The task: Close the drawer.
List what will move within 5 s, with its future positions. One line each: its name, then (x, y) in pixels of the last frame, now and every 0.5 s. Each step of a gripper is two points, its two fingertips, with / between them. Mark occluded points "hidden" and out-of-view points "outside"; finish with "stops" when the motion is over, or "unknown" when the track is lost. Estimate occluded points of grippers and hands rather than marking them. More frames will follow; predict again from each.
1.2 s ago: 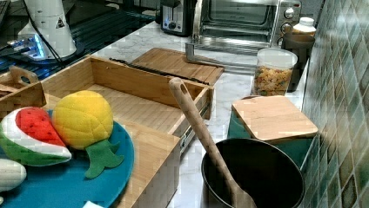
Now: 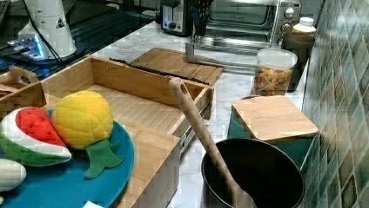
wooden drawer with black handle: (129, 102) (129, 102) (129, 102) (128, 103) (115, 114) (83, 140) (64, 155) stops
black robot gripper: (199, 36)/(202, 36) (187, 56)/(191, 57) (175, 76)/(179, 77) (173, 77)/(177, 78) (161, 86)/(165, 87) (135, 107)/(140, 108) (120, 120)/(125, 121) stops

